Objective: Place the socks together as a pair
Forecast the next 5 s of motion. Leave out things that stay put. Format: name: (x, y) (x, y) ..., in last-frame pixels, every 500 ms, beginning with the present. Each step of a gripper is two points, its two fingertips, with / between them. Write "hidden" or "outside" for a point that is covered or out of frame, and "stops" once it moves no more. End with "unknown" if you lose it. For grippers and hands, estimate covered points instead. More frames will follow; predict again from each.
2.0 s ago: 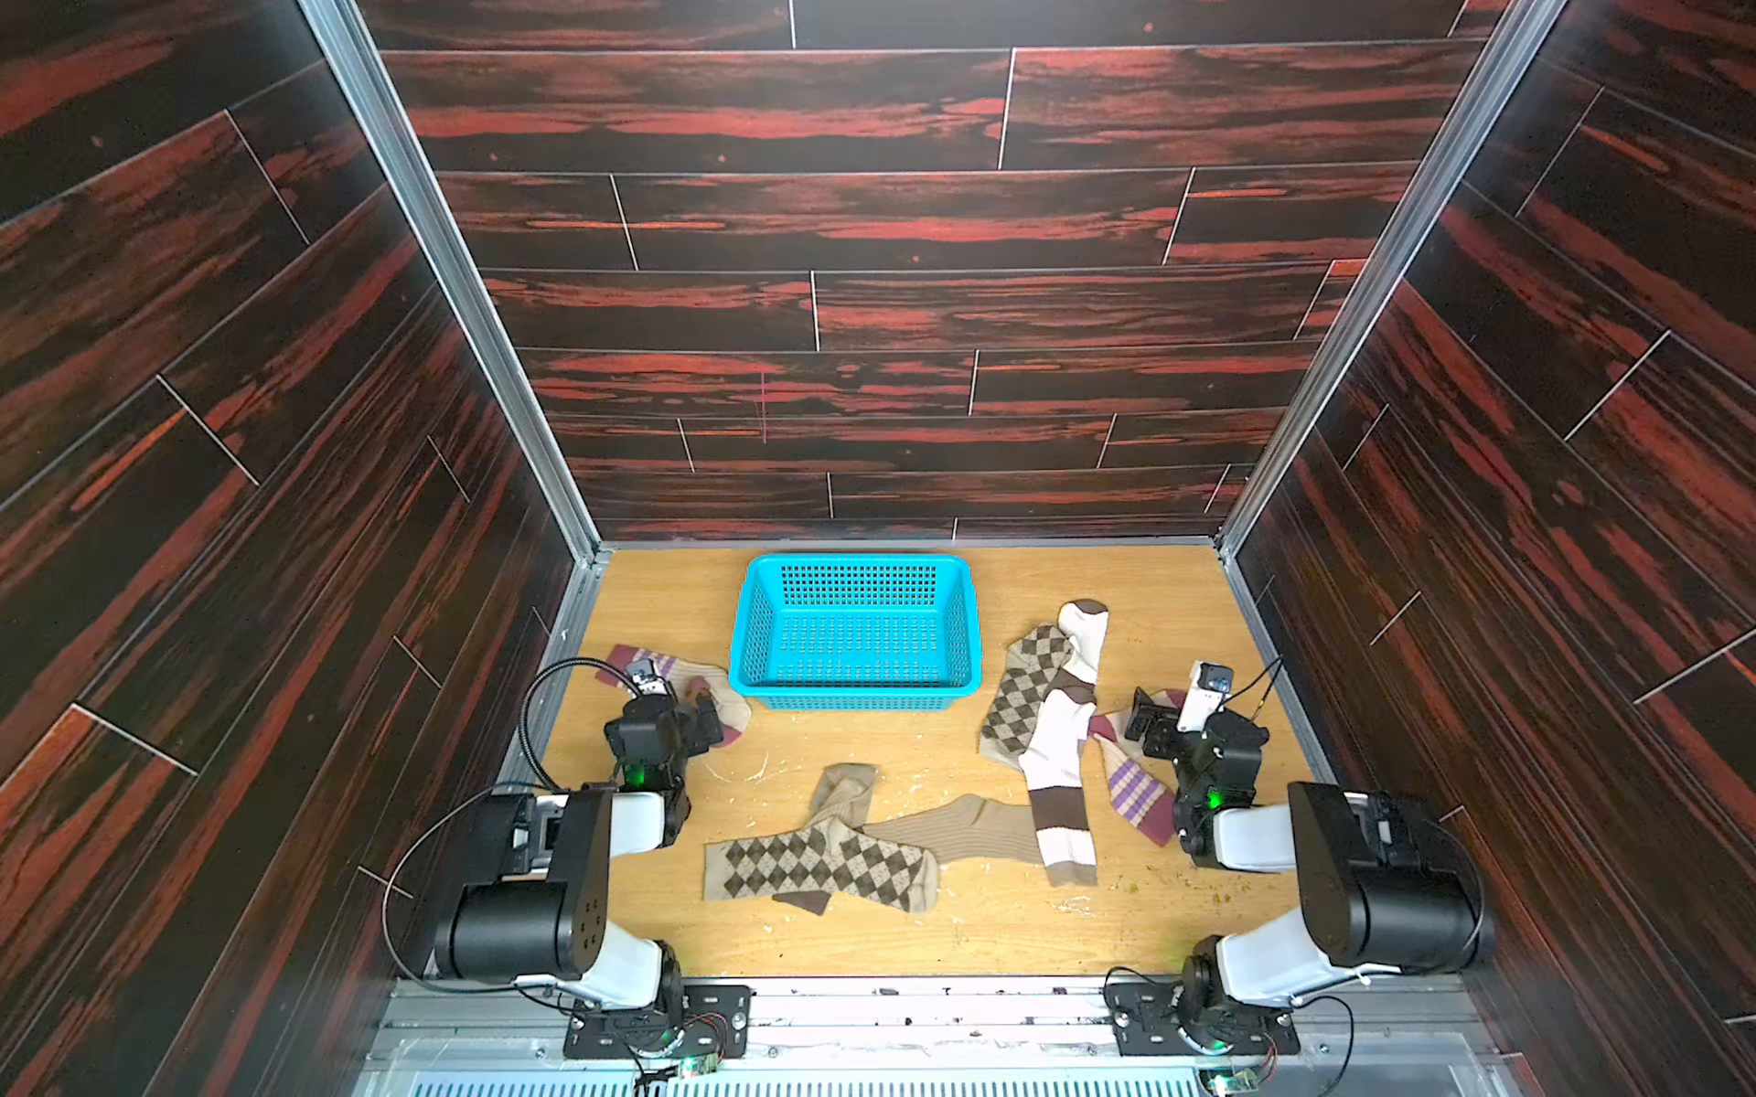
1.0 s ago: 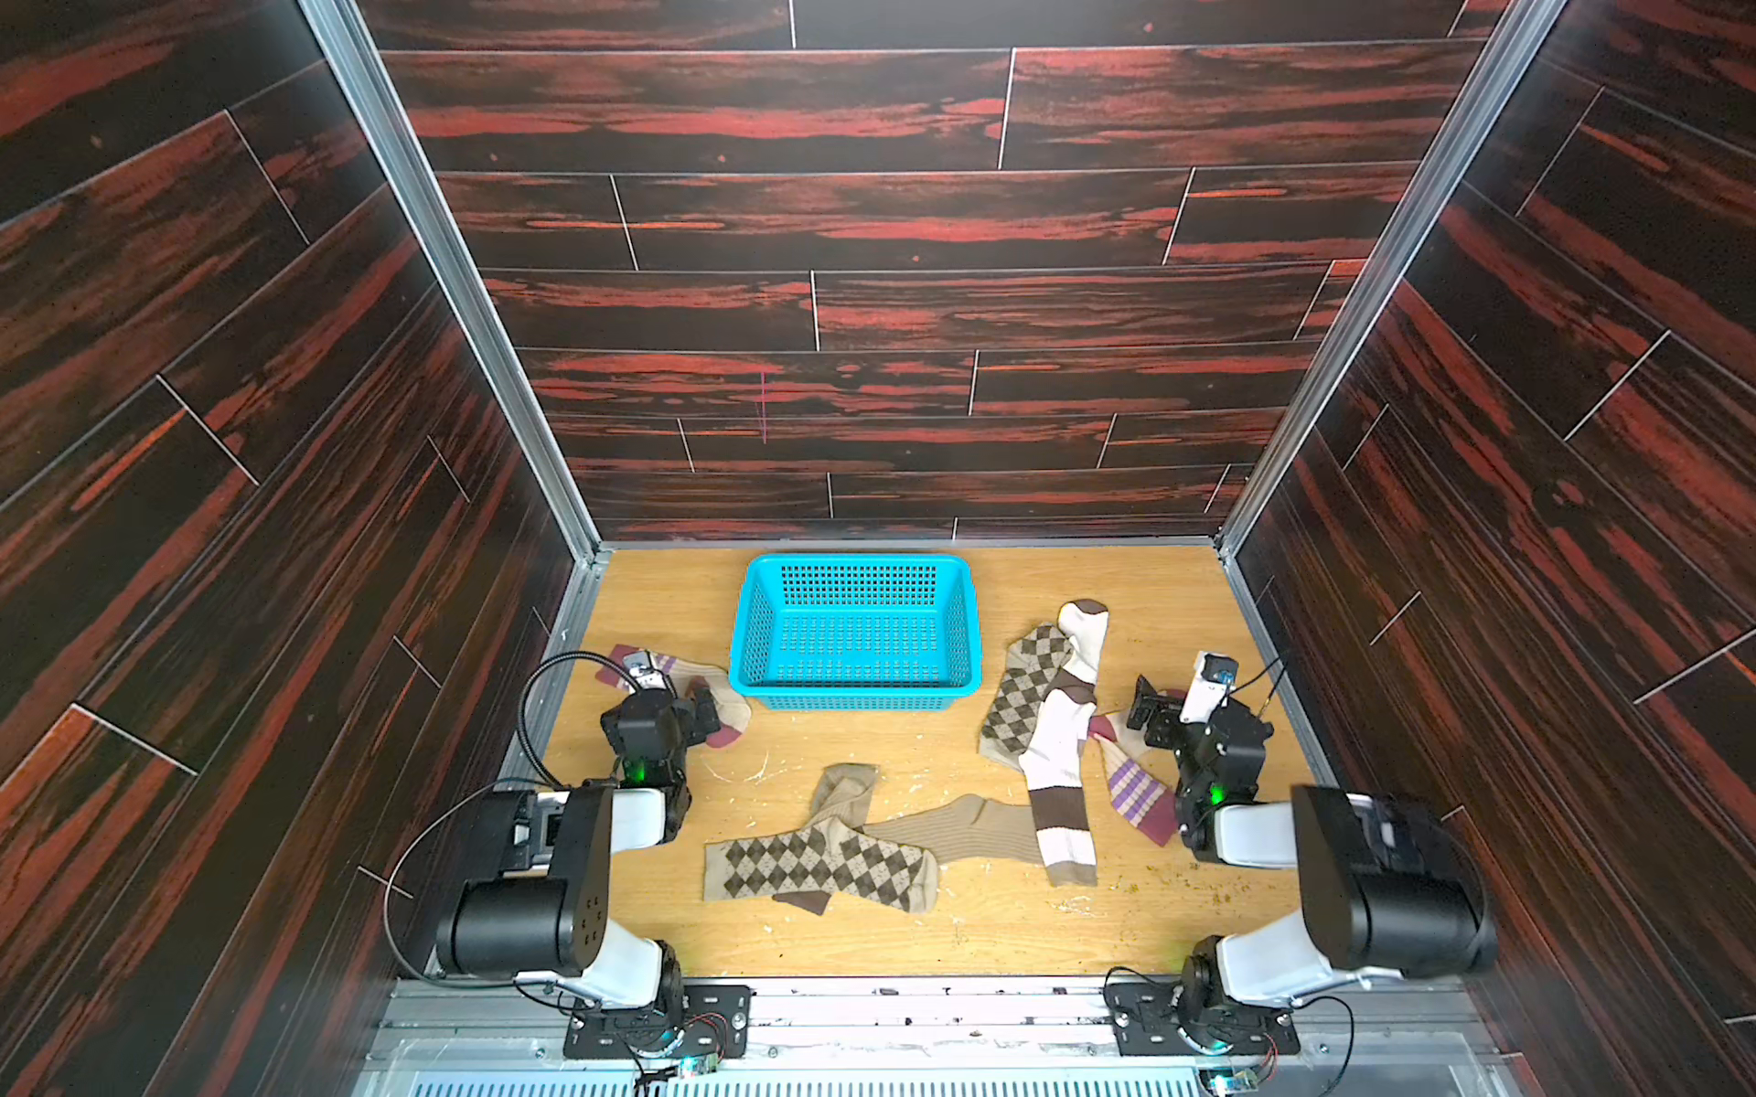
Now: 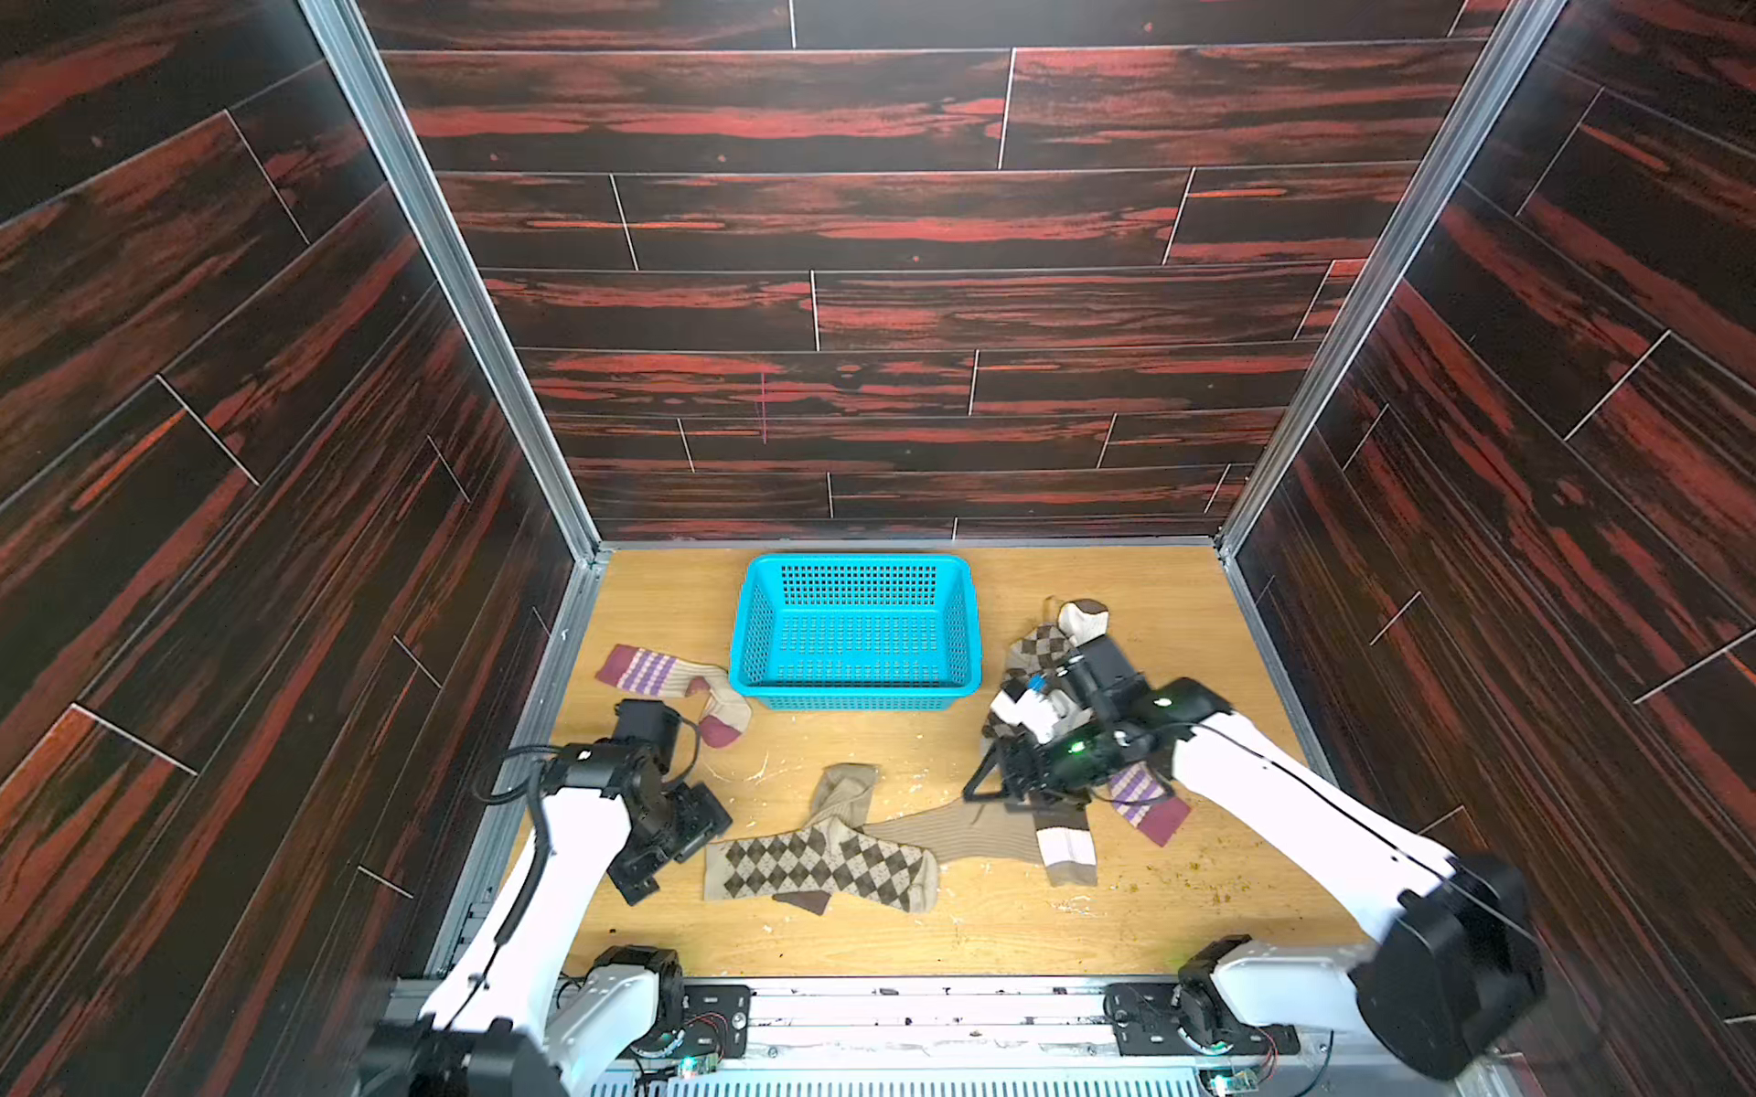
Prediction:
brown argyle sock: (820, 864) (820, 864) (820, 864) (823, 861) (801, 839) (760, 853) (752, 866) (761, 862) (767, 855) (758, 836) (748, 833)
tan sock with brown cuff: (829, 834) (829, 834) (829, 834) (829, 834) (826, 825) (815, 823) (820, 821) (890, 799) (948, 781) stops
robot's left gripper: (660, 883)/(718, 834) (678, 917)/(719, 883) (707, 899)/(713, 895) (715, 881)/(715, 881) (702, 778)/(702, 777) (671, 788)/(672, 788) (652, 828)/(652, 828) (672, 854)/(672, 853) (666, 857)/(669, 854) (622, 845)/(660, 798) (611, 849)/(659, 781)
robot's right gripper: (965, 797)/(1004, 808) (941, 879)/(980, 886) (931, 880)/(963, 882) (939, 873)/(942, 873) (891, 832)/(919, 830) (835, 805)/(859, 803) (837, 811)/(855, 806) (929, 788)/(943, 786) (968, 786)/(998, 784) (1026, 704)/(1057, 713) (1003, 708)/(1030, 716)

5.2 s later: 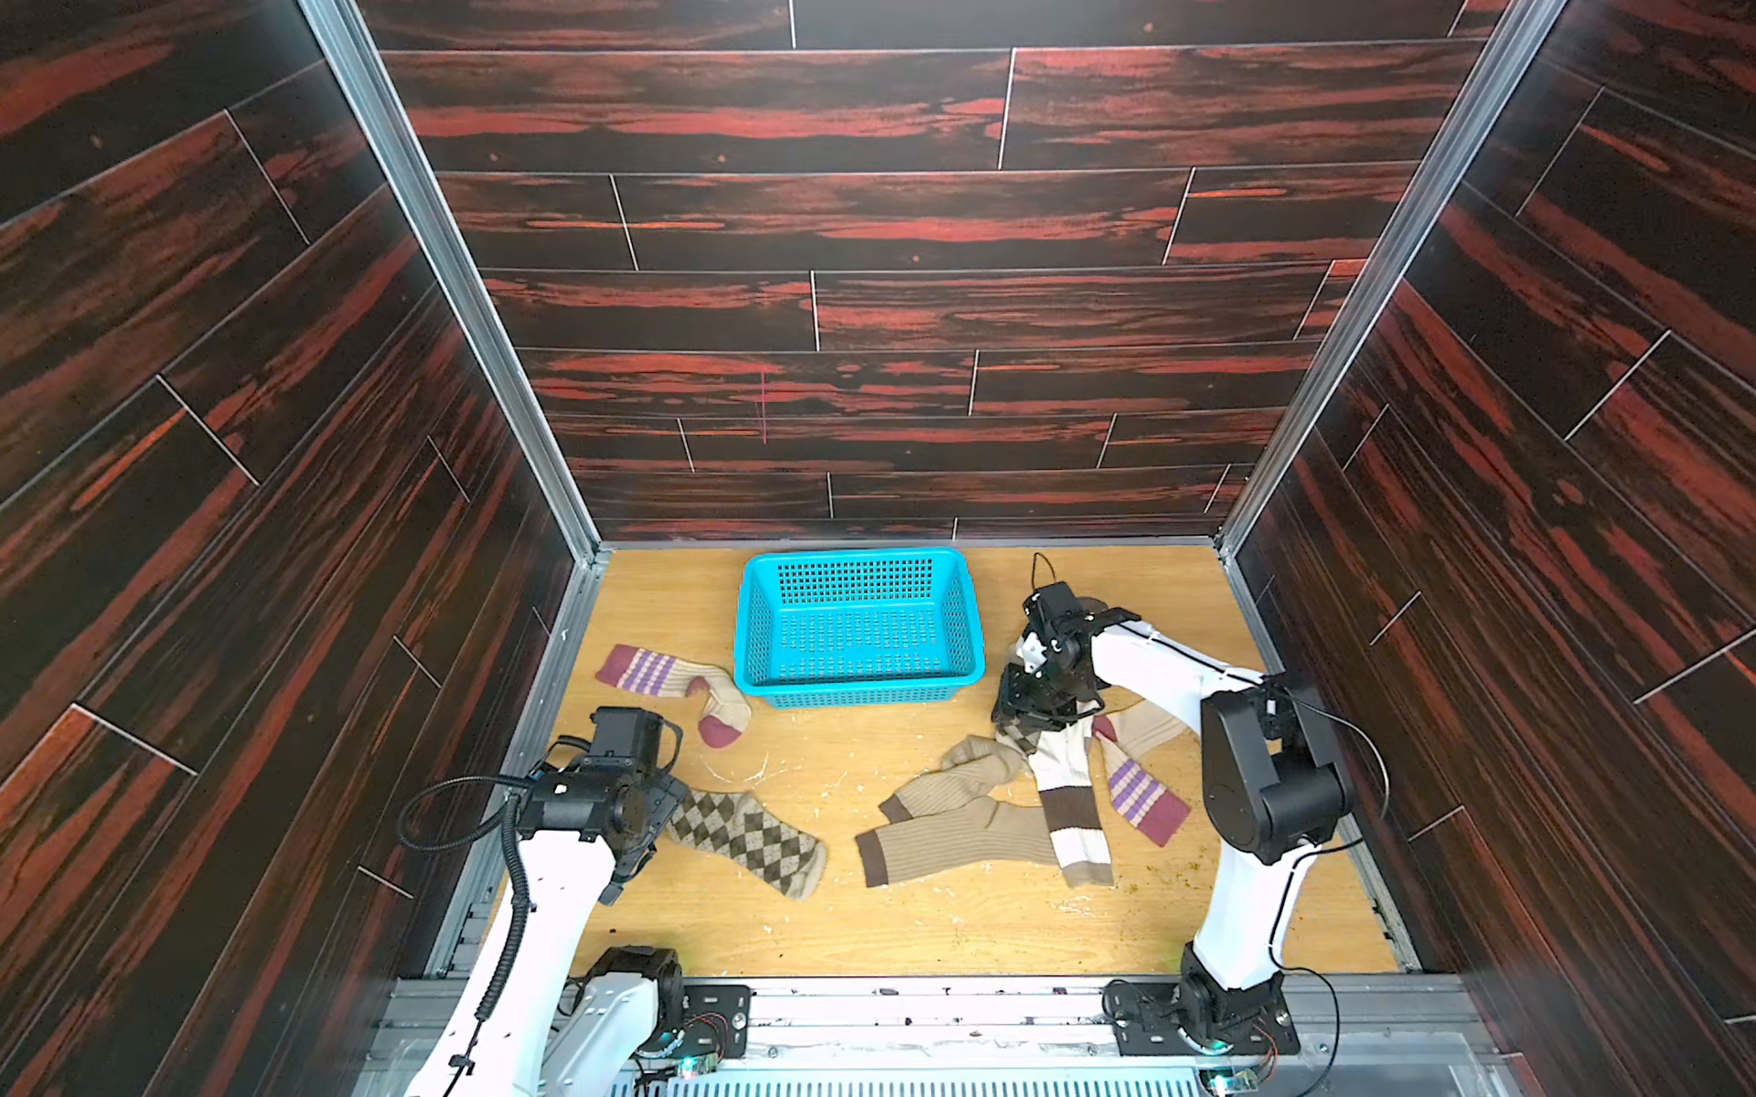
brown argyle sock: (743, 836) (735, 845) (735, 845) (735, 845) (738, 840) (763, 817) (820, 794) stops
tan sock with brown cuff: (971, 836) (971, 836) (971, 836) (971, 836) (971, 836) (978, 838) (1005, 842) stops
robot's left gripper: (606, 873)/(654, 801) (575, 877)/(625, 805) (599, 886)/(649, 817) (599, 900)/(644, 826) (612, 903)/(652, 829) (599, 881)/(639, 804) (615, 854)/(650, 780) (632, 768)/(687, 710) (709, 696)/(787, 675) (696, 709)/(774, 688) (693, 721)/(769, 699)
robot's right gripper: (994, 718)/(1021, 725) (995, 734)/(1018, 737) (985, 733)/(1013, 738) (838, 782)/(847, 779) (790, 865)/(793, 862) (860, 830)/(860, 829) (895, 840)/(916, 826) (992, 722)/(1021, 722) (1046, 671)/(1074, 679) (1047, 618)/(1070, 625) (1040, 627)/(1057, 631)

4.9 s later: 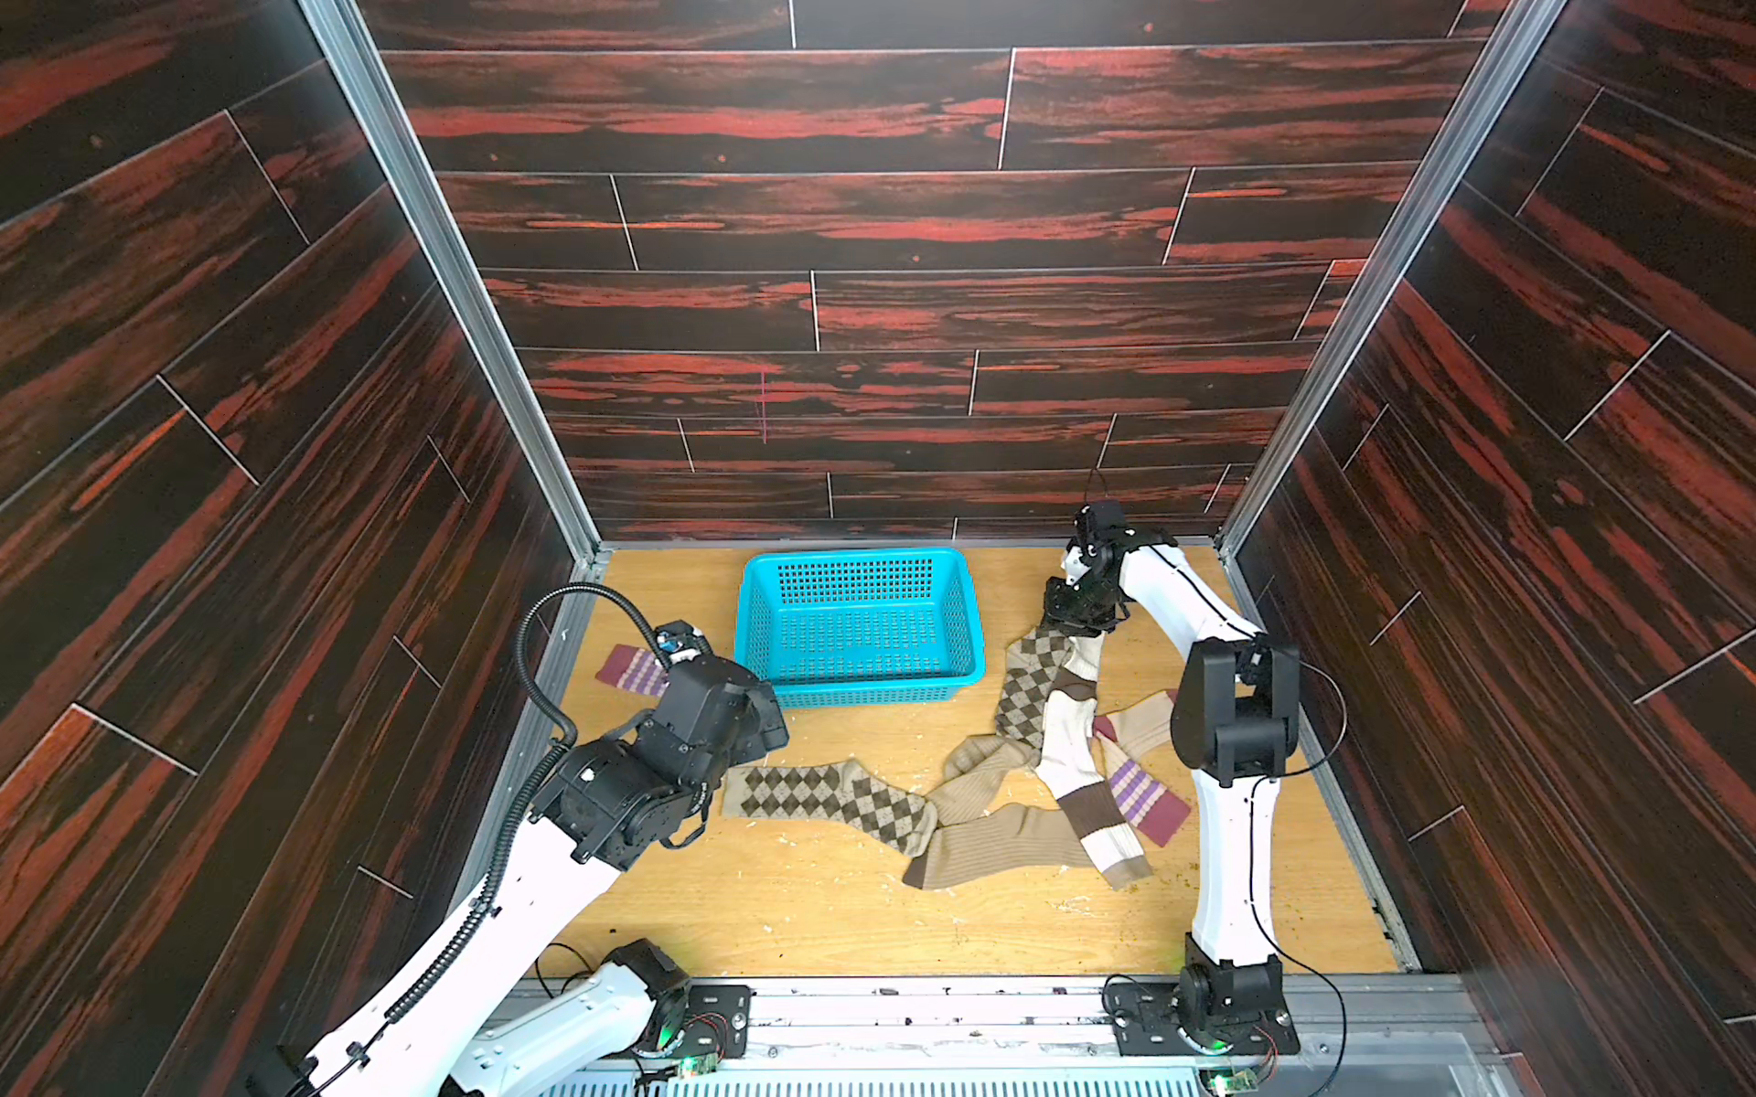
brown argyle sock: (1026, 688) (1028, 686) (1023, 657) (963, 699) (952, 807) (969, 825) (971, 823) (957, 827) (909, 835) (853, 842) (851, 842)
robot's left gripper: (692, 719)/(769, 697) (687, 728)/(763, 704) (719, 714)/(791, 692) (719, 690)/(789, 665) (771, 775)/(834, 758) (874, 861)/(933, 858) (917, 930)/(959, 916) (922, 916)/(923, 915) (811, 884)/(813, 883) (734, 898)/(736, 897) (735, 899)/(736, 898)
robot's right gripper: (1043, 626)/(1063, 631) (1040, 636)/(1041, 636) (1059, 586)/(1059, 586) (969, 627)/(969, 627) (997, 767)/(997, 768) (1011, 738)/(1040, 747) (1019, 710)/(1059, 720) (1012, 709)/(1048, 717) (1005, 731)/(1040, 740) (948, 792)/(976, 793) (937, 820)/(960, 818)

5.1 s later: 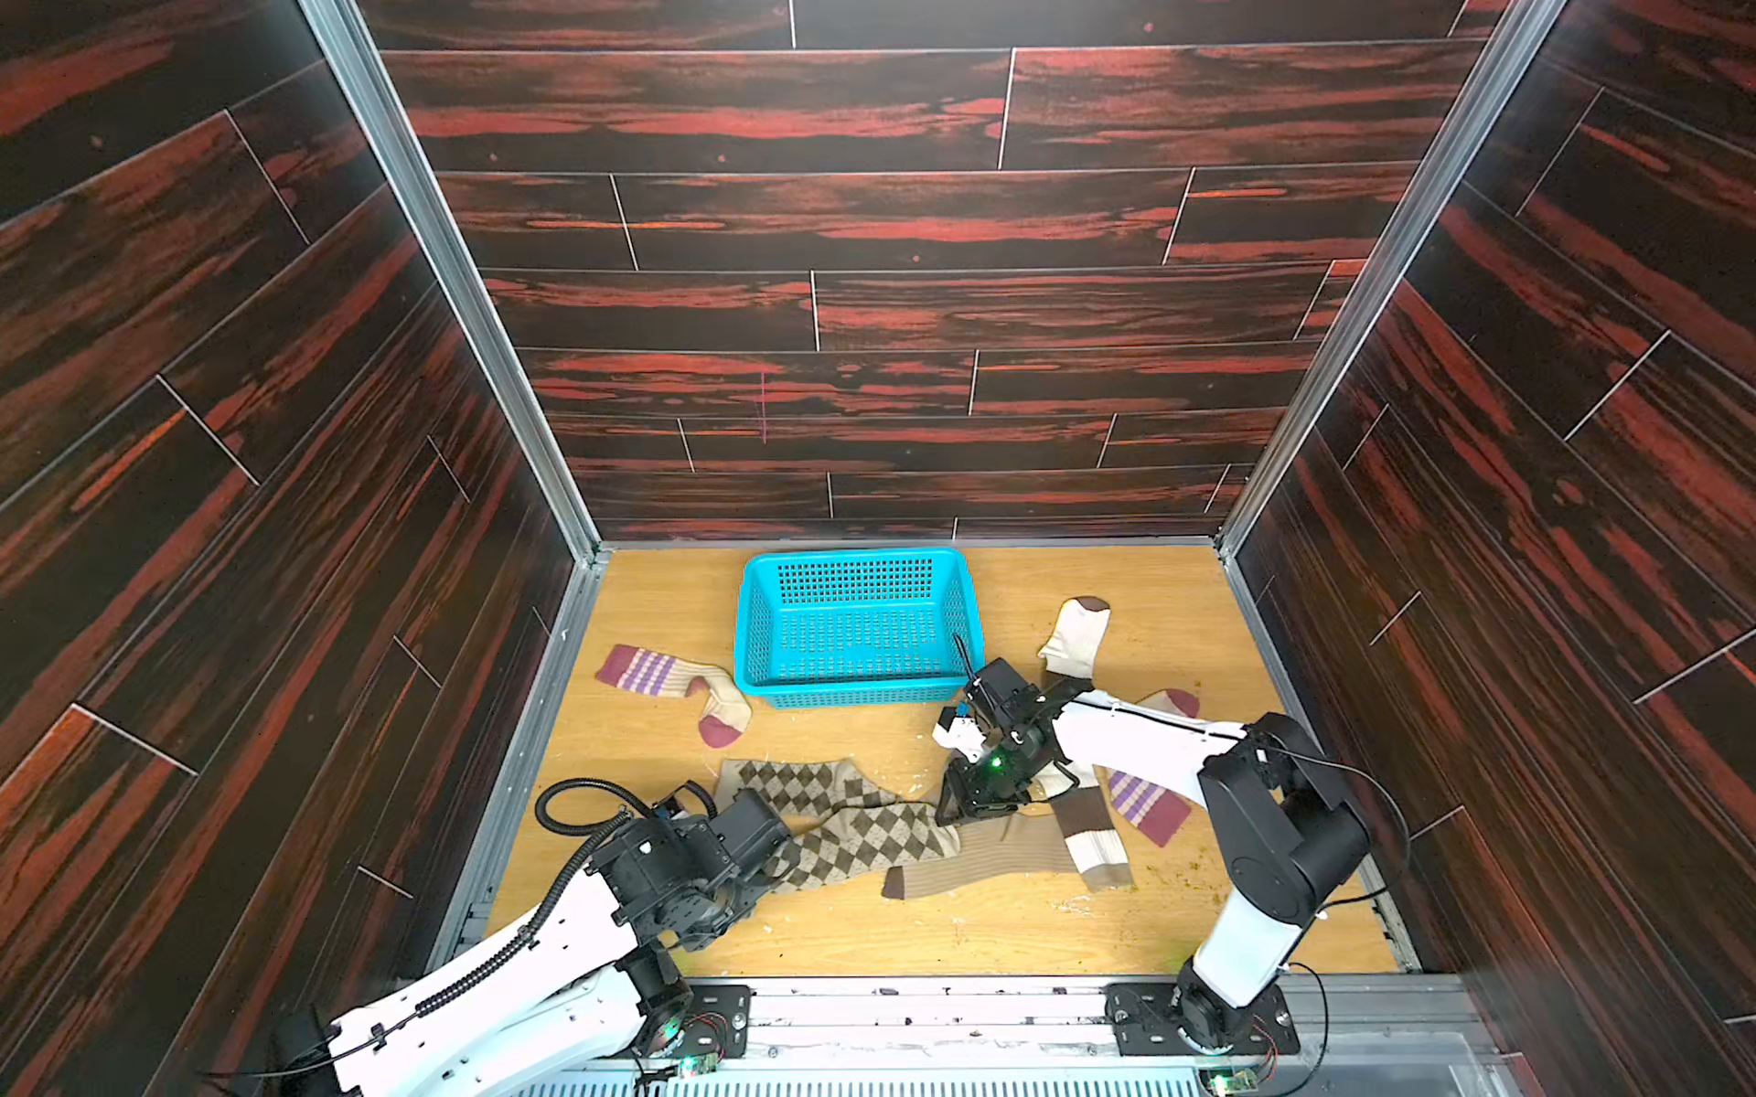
brown argyle sock: (823, 795) (823, 795) (823, 795) (823, 795) (823, 795) (823, 795) (823, 796) (822, 799) (801, 812) (789, 822) (779, 831)
brown argyle sock: (851, 842) (859, 817) (836, 783) (826, 789) (816, 793) (823, 795) (823, 796) (822, 799) (804, 812) (790, 822) (779, 831)
robot's left gripper: (736, 897)/(737, 896) (739, 859)/(740, 858) (698, 808)/(699, 807) (699, 797)/(701, 796) (713, 790)/(722, 787) (697, 811)/(727, 800) (706, 818)/(732, 805) (711, 812)/(738, 790) (701, 833)/(704, 830) (675, 869)/(677, 866) (682, 873)/(685, 870)
robot's right gripper: (938, 823)/(957, 821) (952, 797)/(952, 797) (938, 775)/(938, 775) (927, 796)/(927, 796) (918, 809)/(918, 810) (907, 809)/(926, 810) (902, 801)/(926, 802) (901, 799)/(925, 797) (897, 796)/(920, 794) (857, 837)/(880, 830) (860, 858)/(889, 838)

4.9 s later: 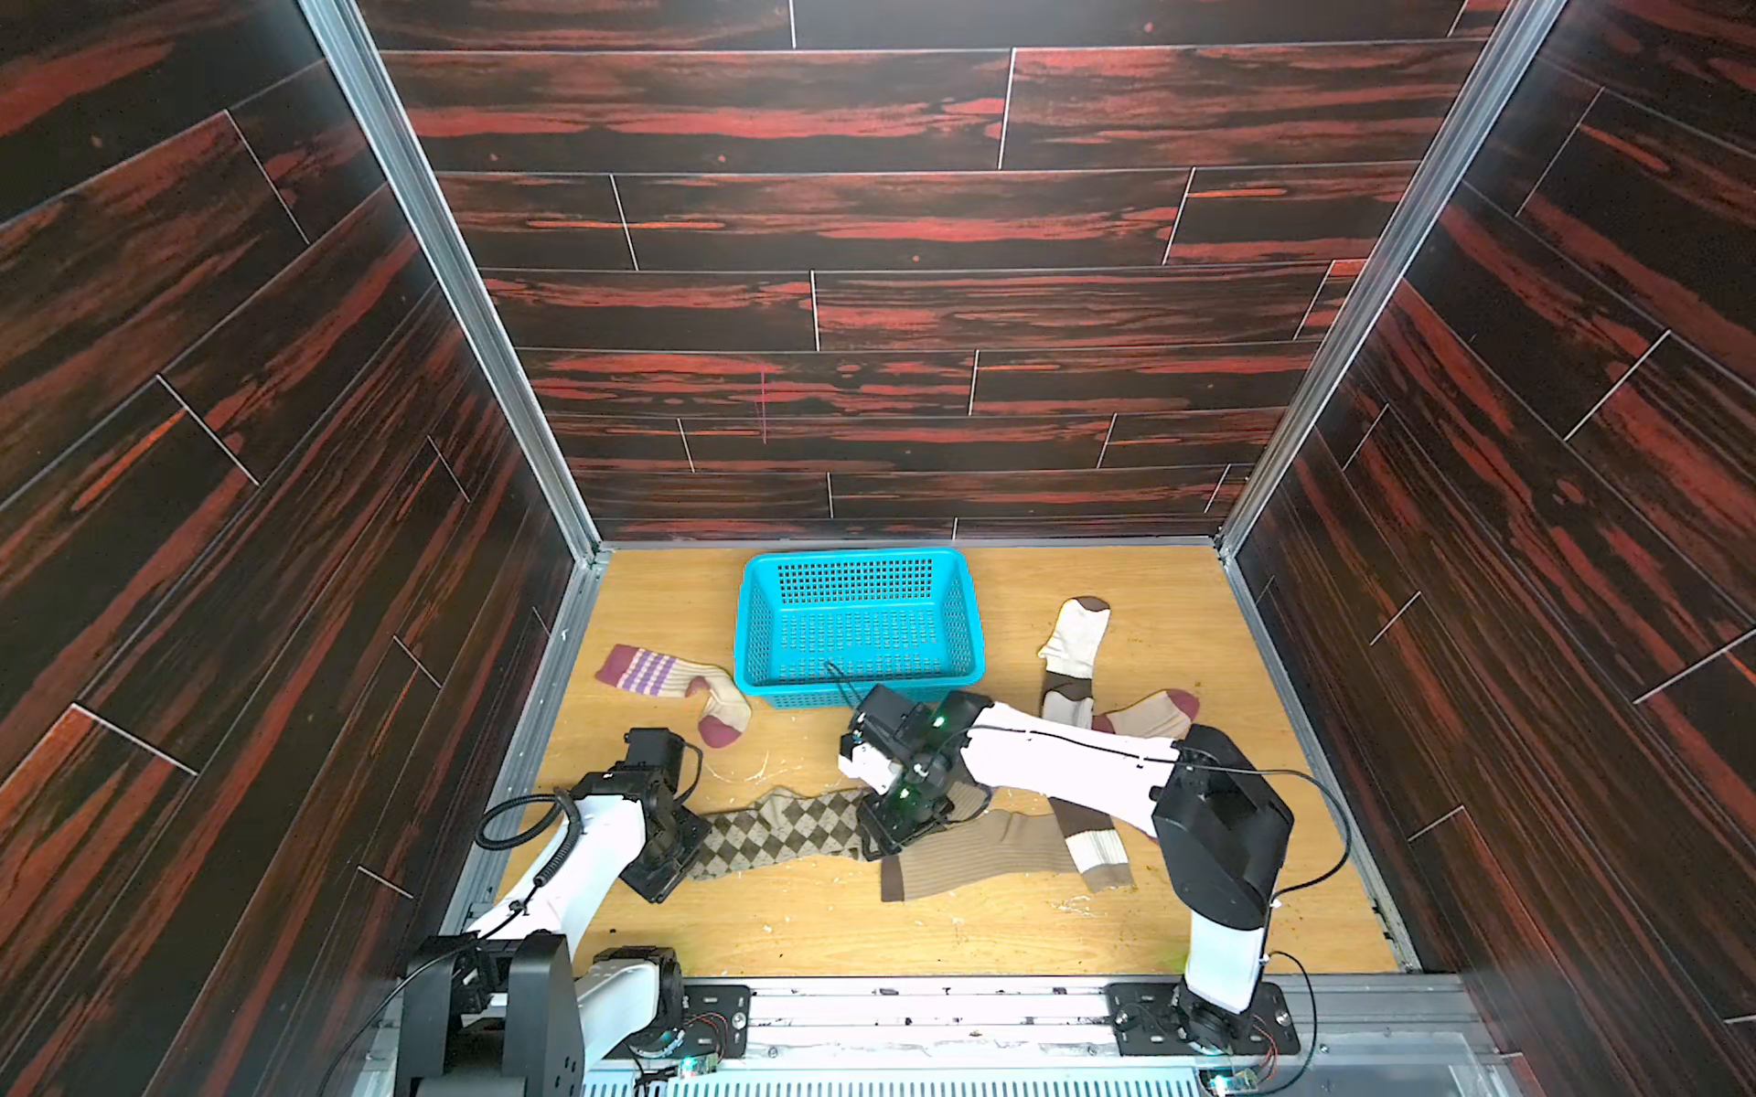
brown argyle sock: (779, 831) (779, 830) (779, 823) (785, 817) (785, 817) (785, 817) (797, 755) (824, 666) (858, 623) (863, 647) (859, 647)
brown argyle sock: (779, 831) (779, 830) (779, 823) (785, 817) (785, 817) (785, 817) (797, 753) (824, 663) (858, 620) (863, 647) (859, 647)
robot's left gripper: (680, 873)/(683, 870) (685, 874)/(687, 871) (687, 874)/(690, 871) (688, 875)/(691, 872) (689, 875)/(691, 872) (690, 874)/(692, 872) (698, 780)/(700, 777) (739, 620)/(741, 618) (784, 647)/(786, 646) (779, 651)/(802, 631) (748, 607)/(788, 572)
robot's right gripper: (867, 857)/(893, 841) (859, 848)/(894, 821) (875, 814)/(911, 790) (896, 792)/(934, 778) (856, 789)/(889, 783) (876, 796)/(877, 796) (886, 755)/(887, 755) (921, 582)/(922, 582) (936, 607)/(937, 607) (920, 608)/(952, 614) (985, 590)/(1034, 597)

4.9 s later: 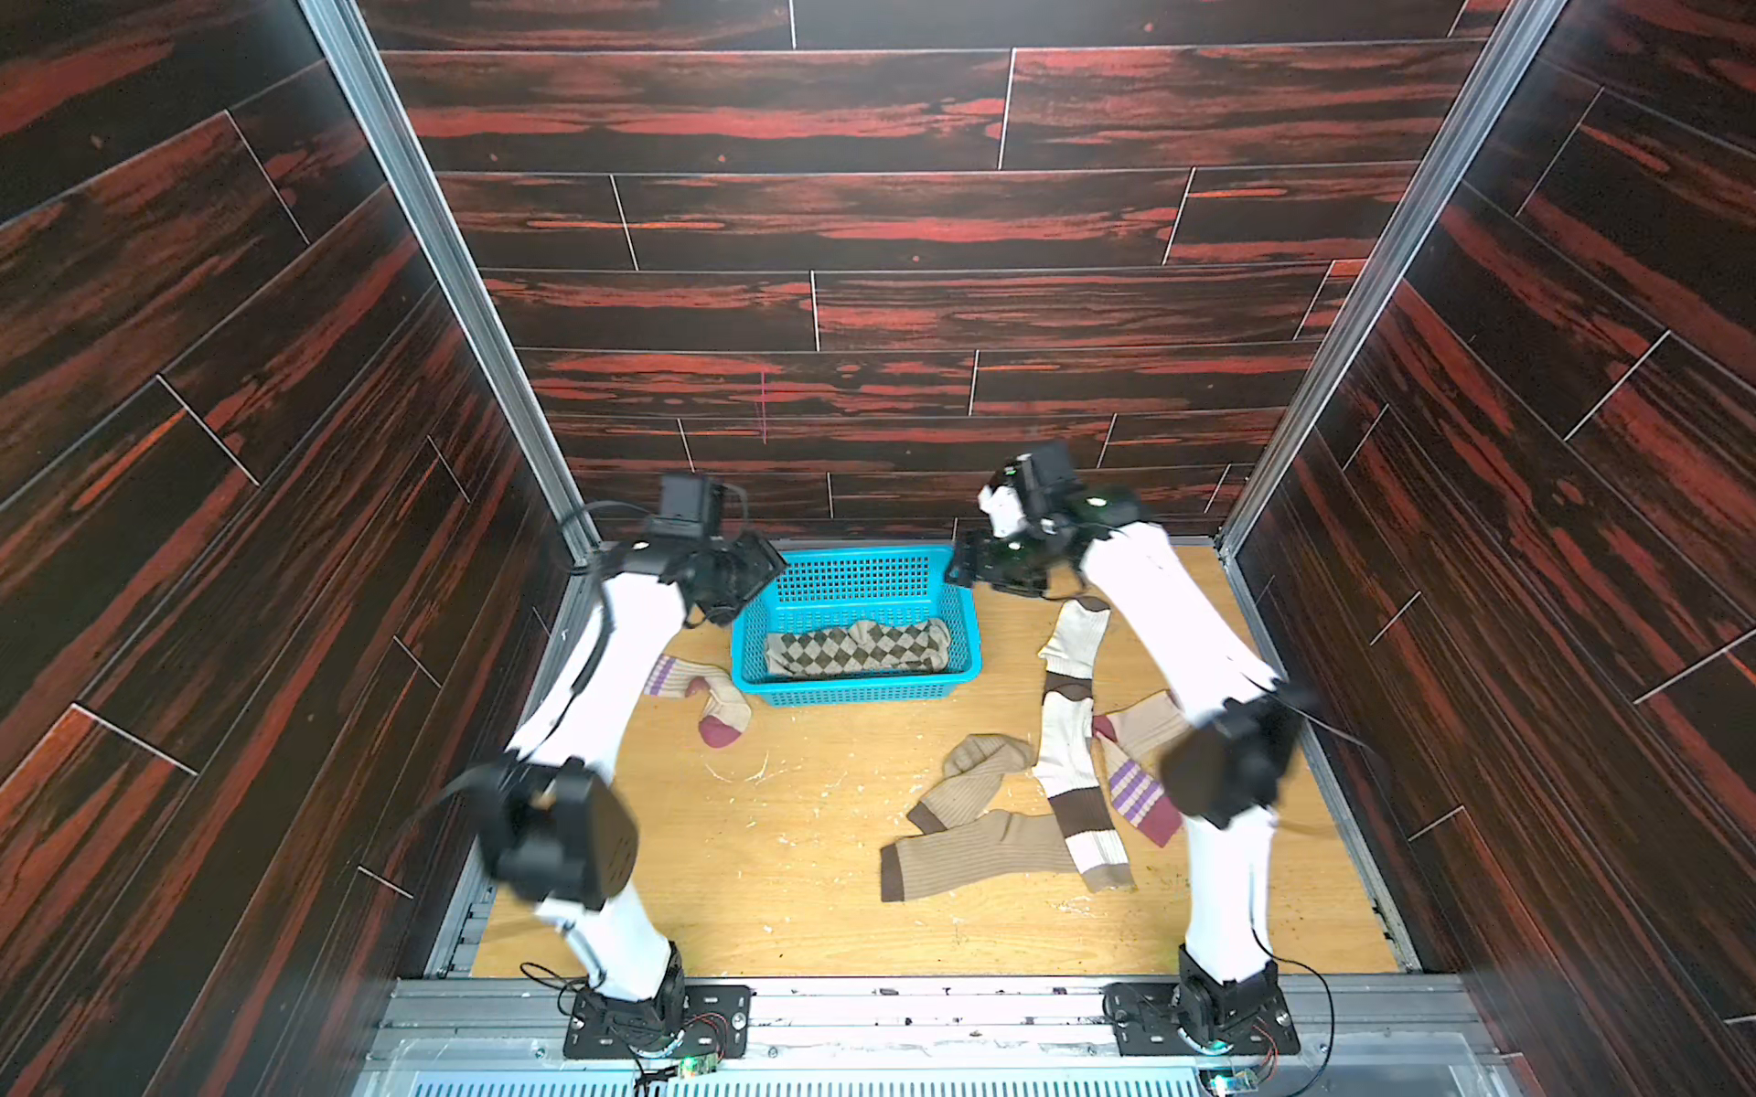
tan sock with brown cuff: (966, 776) (966, 776) (966, 776) (963, 776) (947, 776) (947, 776) (947, 776) (947, 776) (946, 775) (932, 772) (886, 778)
tan sock with brown cuff: (991, 850) (991, 850) (990, 850) (976, 852) (900, 864) (876, 868) (869, 863) stops
robot's left gripper: (749, 597)/(784, 563) (821, 832)/(866, 810) (869, 868)/(898, 856) (859, 876)/(860, 875) (780, 898)/(781, 897) (750, 901)/(751, 900) (731, 858)/(772, 826) (702, 883)/(751, 844) (710, 843)/(756, 807) (705, 836)/(751, 802) (721, 810)/(768, 784)
robot's right gripper: (949, 576)/(993, 584) (1024, 718)/(1072, 726) (1016, 722)/(1062, 730) (1008, 728)/(1050, 737) (988, 776)/(1027, 778) (1053, 803)/(1087, 807) (982, 776)/(1018, 769) (907, 810)/(937, 795) (900, 805)/(926, 793) (913, 779)/(913, 779) (865, 770)/(866, 770)

